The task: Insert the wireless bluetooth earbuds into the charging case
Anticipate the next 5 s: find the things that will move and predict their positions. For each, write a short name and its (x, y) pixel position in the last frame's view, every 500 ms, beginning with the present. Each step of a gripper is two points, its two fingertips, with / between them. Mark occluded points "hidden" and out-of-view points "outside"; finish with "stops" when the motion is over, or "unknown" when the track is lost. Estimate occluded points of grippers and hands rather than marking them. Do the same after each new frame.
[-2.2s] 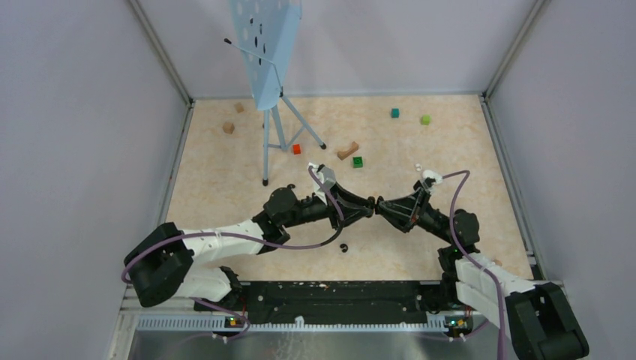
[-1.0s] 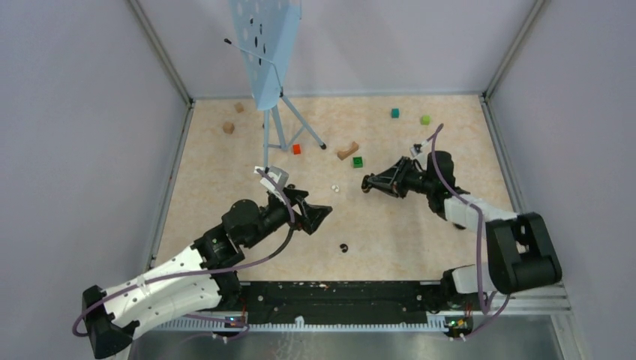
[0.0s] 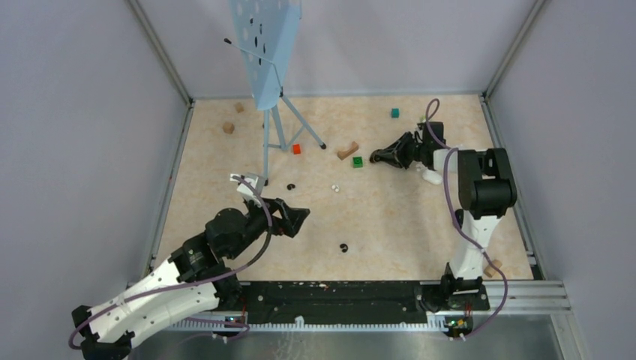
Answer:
white charging case: (432, 177) (432, 177) hidden hidden (432, 177) (430, 177) (427, 177) (399, 205) (388, 209) (384, 205) (385, 202)
robot's left gripper: (285, 202)/(308, 210) (291, 196)/(317, 204) (300, 213)/(325, 219) (299, 219)/(325, 223) (305, 222)/(329, 229) (307, 223)/(330, 231) (315, 226)/(336, 236) (318, 226)/(338, 237) (310, 222)/(332, 229) (300, 216)/(324, 217) (298, 219)/(322, 220)
robot's right gripper: (378, 155)/(380, 159) (391, 151)/(402, 162) (369, 205)/(386, 206) (381, 212)/(398, 214) (426, 172)/(445, 180) (424, 172)/(443, 178) (419, 173)/(436, 178) (387, 205)/(406, 206) (379, 216)/(405, 223) (370, 206)/(392, 219) (374, 190)/(397, 201)

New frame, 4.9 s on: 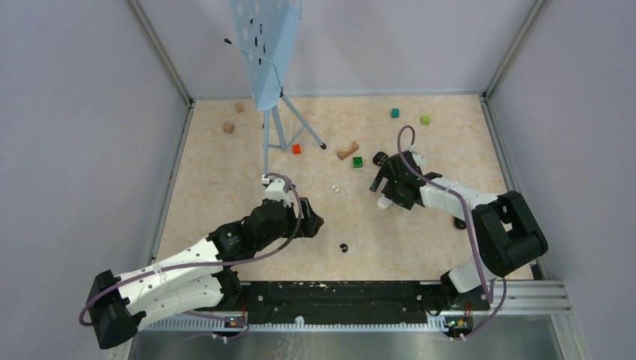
white charging case: (385, 202) (385, 203) hidden hidden (354, 218) stops
robot's left gripper: (297, 219)/(322, 220) (299, 221)/(323, 223) (300, 222)/(324, 223) (311, 219)/(330, 213) (331, 216)/(345, 209) (343, 227)/(353, 222) (352, 222)/(354, 221) (354, 222)/(356, 221) (353, 220)/(353, 219) stops
robot's right gripper: (373, 189)/(396, 201) (380, 198)/(397, 204) (376, 204)/(387, 207) (357, 214)/(365, 213) (350, 228)/(357, 225) (349, 231)/(356, 227) (345, 233)/(359, 226) (352, 219)/(362, 215) (358, 222)/(359, 221) (358, 221)/(358, 221) (365, 221)/(365, 223)

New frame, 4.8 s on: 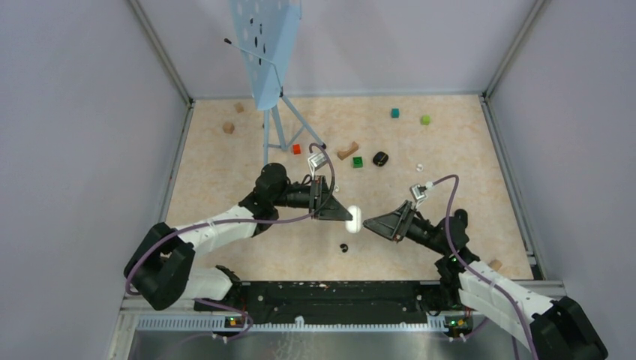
robot's left gripper: (352, 217)/(352, 217) (352, 218)/(352, 217) (352, 218)/(352, 218) (353, 219)/(353, 218) (353, 218)/(353, 218) (353, 218)/(353, 218) (353, 219)/(353, 218) (351, 222)/(353, 220) (347, 218)/(352, 218) (343, 219)/(350, 219) (335, 214)/(346, 215)

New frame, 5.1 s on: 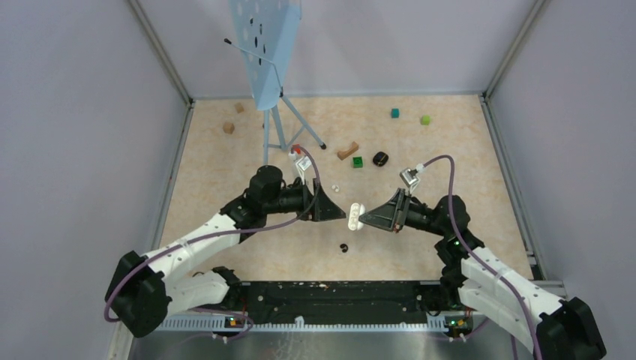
white charging case: (356, 217) (356, 217) (356, 216) (356, 215) (355, 215) (355, 215) (355, 214) (356, 214) (361, 216) (374, 220) (392, 219)
robot's left gripper: (333, 213)/(345, 214) (342, 220)/(351, 221) (349, 218)/(355, 217) (354, 214)/(355, 214) (353, 214)/(355, 214) (352, 215)/(353, 215) (353, 214)/(354, 213) (352, 214)/(354, 214) (347, 216)/(355, 215) (321, 202)/(338, 202) (310, 191)/(330, 191)
robot's right gripper: (359, 217)/(359, 218) (359, 217)/(359, 218) (359, 216)/(359, 217) (359, 215)/(359, 216) (362, 212)/(363, 214) (362, 210)/(364, 212) (357, 213)/(358, 214) (358, 212)/(359, 213) (363, 213)/(364, 214) (375, 215)/(378, 216) (396, 215)/(399, 217)

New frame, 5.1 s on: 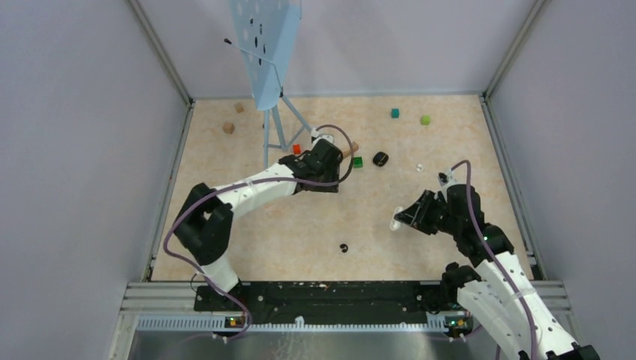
robot's left gripper: (318, 186)/(334, 187) (339, 185)/(351, 187) (338, 186)/(350, 188) (335, 188)/(346, 189) (332, 196)/(336, 197) (324, 201)/(330, 202) (319, 208)/(325, 206) (330, 198)/(336, 195) (340, 187)/(345, 187) (334, 186)/(340, 187) (342, 188)/(346, 191)

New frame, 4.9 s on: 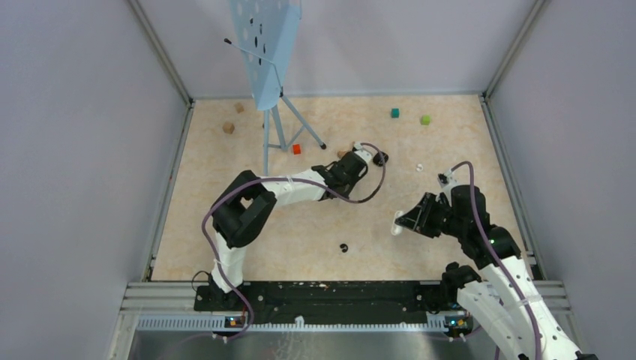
white charging case: (397, 223) (396, 223) (396, 224) (396, 223) (393, 221) (380, 225) (374, 225) stops
white earbud: hidden hidden hidden hidden hidden (347, 197) (357, 208) (369, 211) stops
robot's left gripper: (340, 186)/(344, 189) (343, 183)/(347, 186) (339, 181)/(343, 184) (339, 181)/(340, 181) (338, 172)/(338, 172) (345, 190)/(345, 190) (357, 205)/(357, 205) (367, 208)/(367, 208) (369, 206)/(369, 206) stops
robot's right gripper: (398, 221)/(402, 222) (397, 220)/(401, 222) (397, 221)/(401, 223) (397, 221)/(401, 222) (394, 219)/(397, 220) (382, 222)/(384, 223) (376, 223)/(377, 224) (376, 219)/(377, 220) stops

